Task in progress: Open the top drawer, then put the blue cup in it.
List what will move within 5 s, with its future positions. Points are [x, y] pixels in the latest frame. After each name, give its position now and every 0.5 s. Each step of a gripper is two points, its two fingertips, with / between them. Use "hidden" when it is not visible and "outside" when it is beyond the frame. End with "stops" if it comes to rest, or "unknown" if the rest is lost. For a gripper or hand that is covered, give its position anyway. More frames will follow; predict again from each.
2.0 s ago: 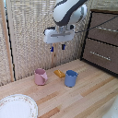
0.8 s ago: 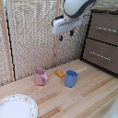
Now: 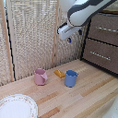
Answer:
gripper: [80, 35]/[71, 41] [87, 34]/[78, 42] [92, 34]/[84, 43] [94, 32]/[86, 42] [95, 30]/[87, 40] [100, 28]/[93, 39] [106, 24]/[100, 35] [113, 24]/[106, 34] [116, 23]/[110, 34] [116, 28]/[113, 37] [114, 29]/[113, 32]

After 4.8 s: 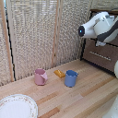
brown fabric drawer: [103, 29] [103, 29] [103, 29] [100, 32] [98, 34] stops
gripper: [116, 29]/[114, 33] [113, 30]/[112, 31] [110, 31]/[110, 32] [104, 33]/[103, 34] [100, 35]/[99, 37] [104, 31]/[101, 39] [107, 31]/[101, 43] [105, 37]/[98, 48] [101, 42]/[94, 52] [93, 48]/[86, 57] [85, 56]/[78, 64]

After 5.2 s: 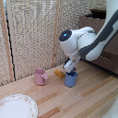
blue cup: [71, 78] [70, 78] [66, 75] [66, 73] [66, 72] [67, 70] [71, 64] [75, 58] [75, 57] [77, 53] [83, 39]
gripper: [81, 60]/[75, 68] [73, 68]/[68, 75] [69, 68]/[64, 75] [69, 69]/[65, 75] [68, 70]/[67, 72] [69, 64]/[69, 64] [74, 57]/[73, 58] [79, 53]/[78, 53] [80, 53]/[80, 53] [83, 51]/[82, 51] [90, 35]/[90, 35]

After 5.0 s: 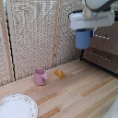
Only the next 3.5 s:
blue cup: [83, 39] [81, 24] [77, 11] [78, 3] hidden hidden hidden [106, 2]
gripper: [90, 35]/[90, 35] [87, 23]/[87, 23] [84, 10]/[84, 10] outside outside outside outside outside

